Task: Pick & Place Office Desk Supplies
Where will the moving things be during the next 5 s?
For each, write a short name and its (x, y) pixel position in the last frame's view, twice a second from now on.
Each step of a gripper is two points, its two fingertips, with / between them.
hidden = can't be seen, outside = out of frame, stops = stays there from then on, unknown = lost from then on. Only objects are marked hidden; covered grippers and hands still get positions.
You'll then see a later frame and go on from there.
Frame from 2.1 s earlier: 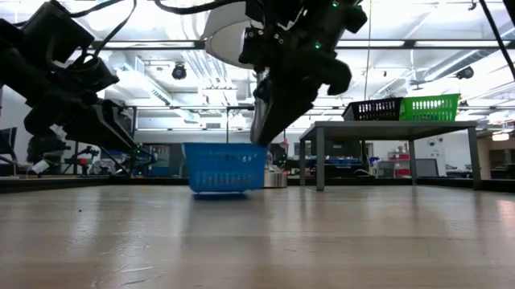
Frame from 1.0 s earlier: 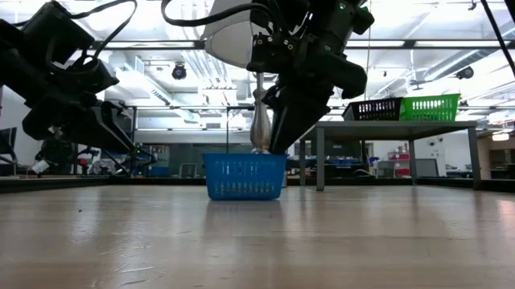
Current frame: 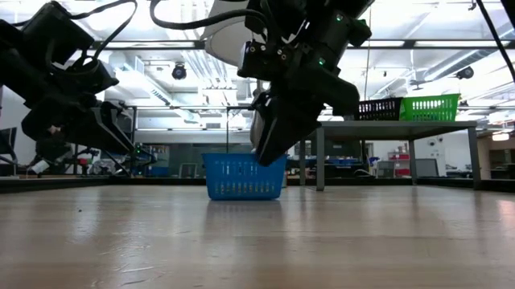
blue plastic basket: (245, 176) (241, 176) (241, 157) (266, 134) (292, 111) (317, 88) (321, 105) (324, 110) (326, 112) stops
robot's right gripper: (262, 163)/(258, 162) (260, 163)/(260, 163) (260, 141)/(260, 141) (289, 102)/(289, 102) (319, 76)/(319, 76) (328, 75)/(328, 75) (333, 96)/(332, 96) (331, 101)/(331, 101) (337, 109)/(337, 109) (337, 104)/(336, 104) (334, 96)/(332, 95)

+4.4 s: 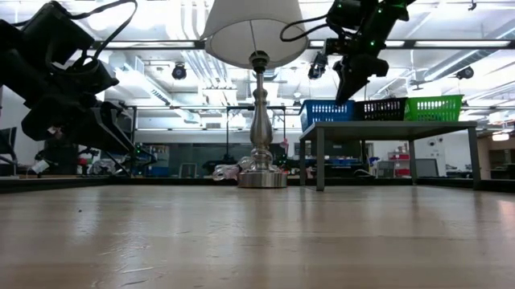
robot's right gripper: (337, 106)/(337, 106) (336, 98)/(335, 98) (326, 65)/(325, 65) (320, 29)/(319, 32) (335, 33)/(334, 35) (375, 25)/(373, 28) (401, 26)/(398, 31) (401, 48)/(399, 52) (400, 67)/(398, 69) (400, 73)/(398, 73) (400, 72)/(398, 73)

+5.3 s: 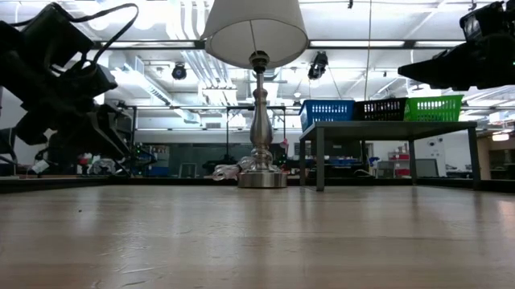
robot's left gripper: (128, 154)/(121, 157) (152, 117)/(147, 118) (136, 104)/(128, 103) (132, 96)/(122, 92) (117, 67)/(100, 57) (120, 75)/(105, 66) stops

